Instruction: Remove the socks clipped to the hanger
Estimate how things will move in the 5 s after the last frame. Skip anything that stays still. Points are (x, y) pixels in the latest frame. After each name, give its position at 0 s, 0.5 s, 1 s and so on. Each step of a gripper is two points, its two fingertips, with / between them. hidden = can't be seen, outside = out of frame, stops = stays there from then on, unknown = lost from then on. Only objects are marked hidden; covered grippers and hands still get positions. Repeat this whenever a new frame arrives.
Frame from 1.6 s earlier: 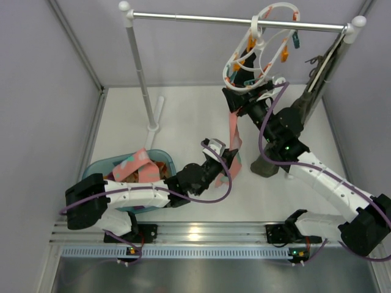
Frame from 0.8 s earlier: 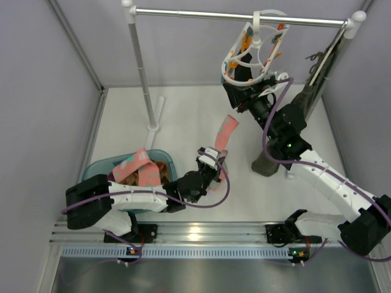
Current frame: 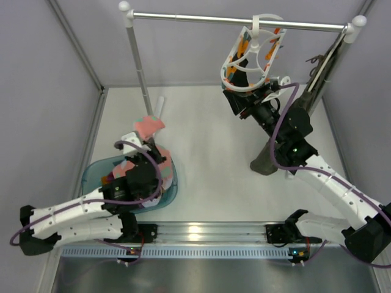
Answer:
pink patterned sock: (156, 156) (148, 165) (141, 173) stops
black sock: (239, 75) (239, 77) (238, 78) (239, 79) (230, 82) (234, 85) (240, 84) (245, 92) (238, 84) (225, 100) (227, 110)
white clip hanger: (253, 54) (254, 52) (255, 51) (256, 52) (253, 60) (253, 60) (254, 60) (252, 61) (253, 60) (254, 65) (252, 64)
robot's left gripper: (151, 138)/(151, 138) (129, 155)/(130, 154) (131, 172)/(133, 169) (128, 181)/(135, 163) (130, 150)/(145, 136) (199, 108)/(213, 113) (225, 70)/(232, 78) (240, 79)/(239, 89) (241, 80)/(240, 84) (223, 93)/(223, 93) (241, 113)/(241, 113)
robot's right gripper: (225, 89)/(230, 86) (227, 91)/(232, 88) (229, 93)/(233, 90) (230, 95)/(235, 92) (231, 106)/(242, 97) (230, 135)/(245, 116) (239, 172)/(243, 143) (236, 173)/(239, 145) (237, 174)/(240, 146) (242, 167)/(250, 140) (256, 126)/(274, 111)

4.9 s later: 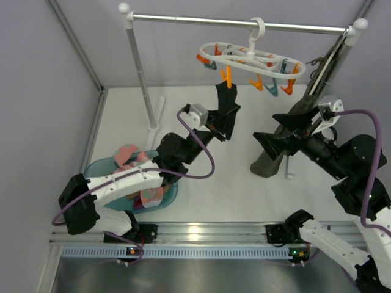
black sock: (227, 110) hidden hidden hidden hidden hidden hidden hidden (135, 172) (127, 181) (125, 186)
robot's left gripper: (237, 107)/(237, 107) (257, 117)/(257, 117) (262, 117)/(262, 117) (263, 117)/(263, 117) (264, 117)/(264, 117) (263, 118)/(263, 118) (243, 132)/(243, 132) (155, 134)/(155, 134) (128, 181)/(128, 181) (125, 184)/(126, 181) (100, 161)/(114, 142)
robot's right gripper: (254, 131)/(273, 114) (258, 92)/(274, 88) (227, 95)/(247, 89) (240, 93)/(260, 87) (244, 90)/(262, 82) (251, 81)/(260, 78) (239, 86)/(258, 79) (235, 135)/(258, 117) (234, 153)/(251, 135) (243, 153)/(261, 135) (244, 148)/(265, 134)

